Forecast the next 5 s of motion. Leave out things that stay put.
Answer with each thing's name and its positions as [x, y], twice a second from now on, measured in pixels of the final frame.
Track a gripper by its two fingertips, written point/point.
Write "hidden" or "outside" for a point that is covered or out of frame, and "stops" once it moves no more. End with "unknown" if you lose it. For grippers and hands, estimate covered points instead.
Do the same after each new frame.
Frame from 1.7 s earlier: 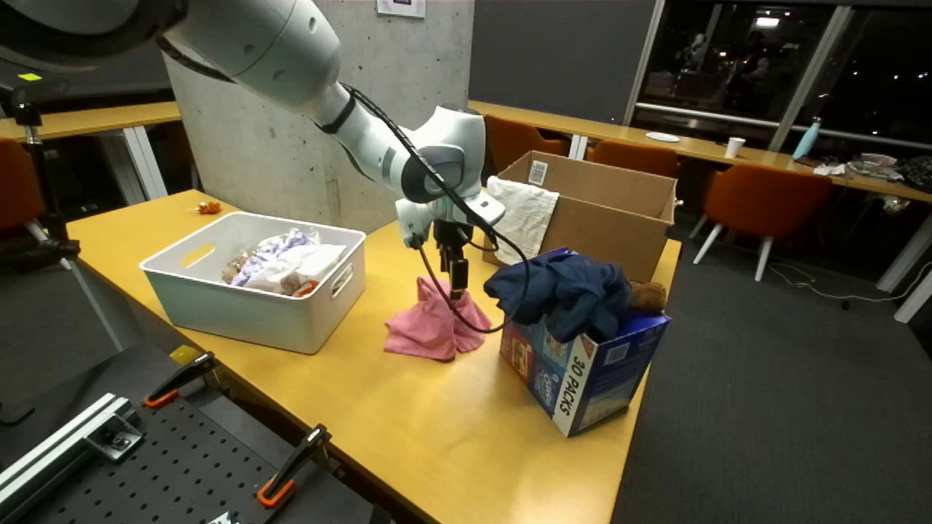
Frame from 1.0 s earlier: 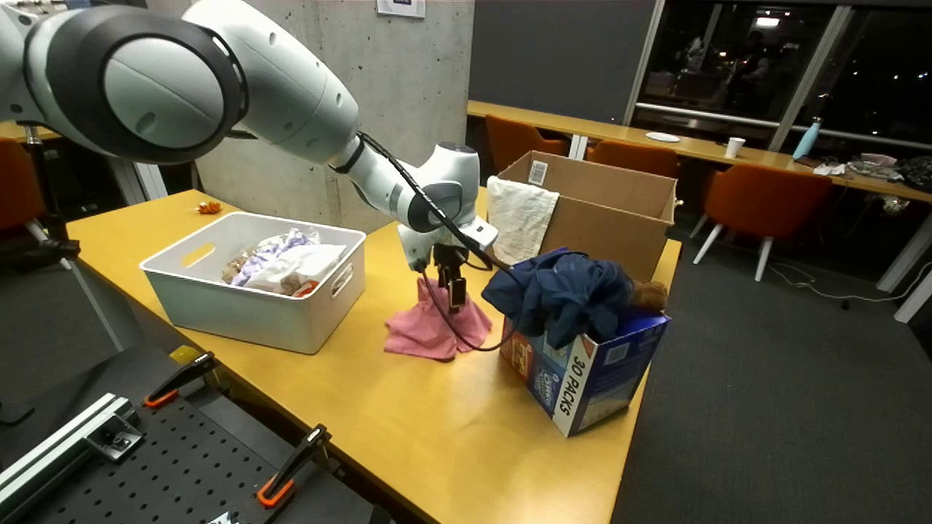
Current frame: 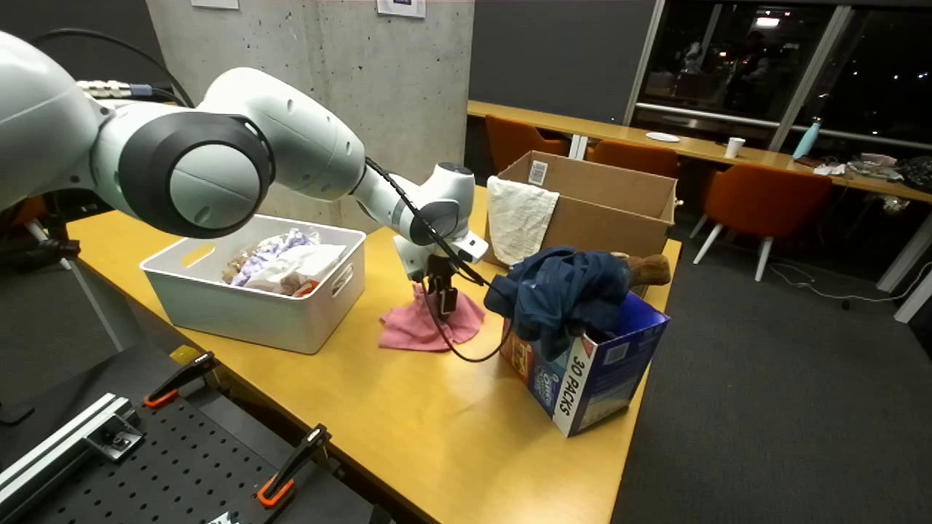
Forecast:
pink cloth: [431, 322] [431, 322] [431, 322] [429, 323] [422, 326] [418, 329] [414, 331] stops
brown plush toy: [638, 274] [638, 272] [638, 274] [638, 278] [638, 291] stops
gripper: [443, 319]/[432, 297] [439, 313]/[435, 304] [437, 309]/[434, 303] [439, 314]/[430, 295] [422, 322]/[415, 300] [406, 322]/[405, 302] [391, 325]/[395, 306] [389, 335]/[394, 315] [410, 335]/[416, 317] [442, 317]/[445, 299] [454, 327]/[455, 308]

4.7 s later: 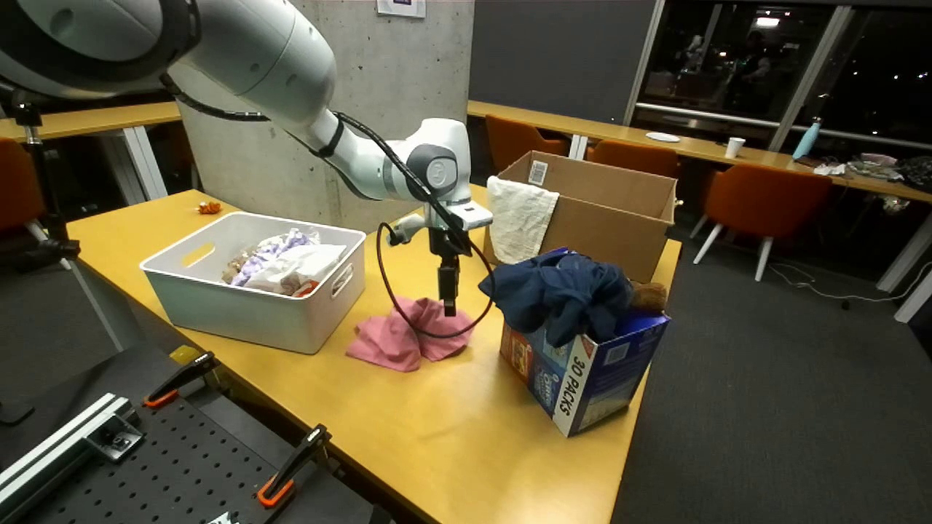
pink cloth: [411, 333] [411, 333] [411, 333] [411, 333] [411, 333] [411, 333] [412, 329] [415, 319] [416, 305] [410, 300] [416, 276]
gripper: [451, 315]/[453, 297] [455, 332]/[455, 313] [457, 315]/[456, 296] [452, 318]/[450, 299] [452, 326]/[450, 306] [448, 329]/[445, 310] [448, 327]/[445, 310] [449, 309]/[444, 293] [438, 283]/[433, 267] [440, 274]/[428, 252] [443, 281]/[427, 252]

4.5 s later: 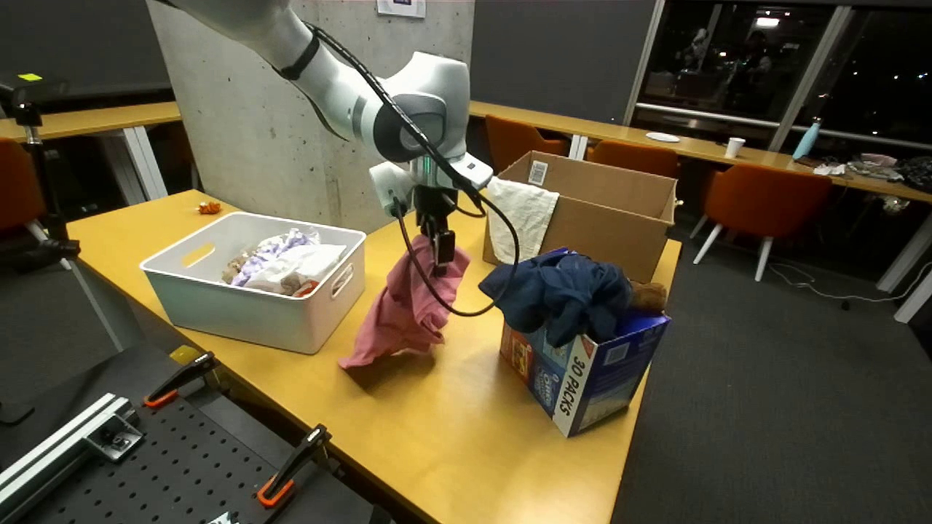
pink cloth: [409, 301] [416, 278] [423, 255] [446, 231] [533, 214] [581, 258] [578, 305] [557, 319] [542, 318] [555, 315] [559, 313]
dark blue garment: [559, 295] [559, 295] [559, 295] [559, 295] [559, 295] [559, 295] [555, 296] [546, 295] [534, 289] [542, 286] [545, 285]
gripper: [439, 274]/[428, 252] [442, 282]/[427, 252] [446, 246]/[431, 213] [484, 185]/[469, 153] [590, 143]/[566, 119] [655, 202]/[625, 178] [641, 276]/[614, 251] [611, 296]/[587, 273] [602, 315]/[576, 288] [633, 297]/[603, 269] [649, 239]/[615, 214]

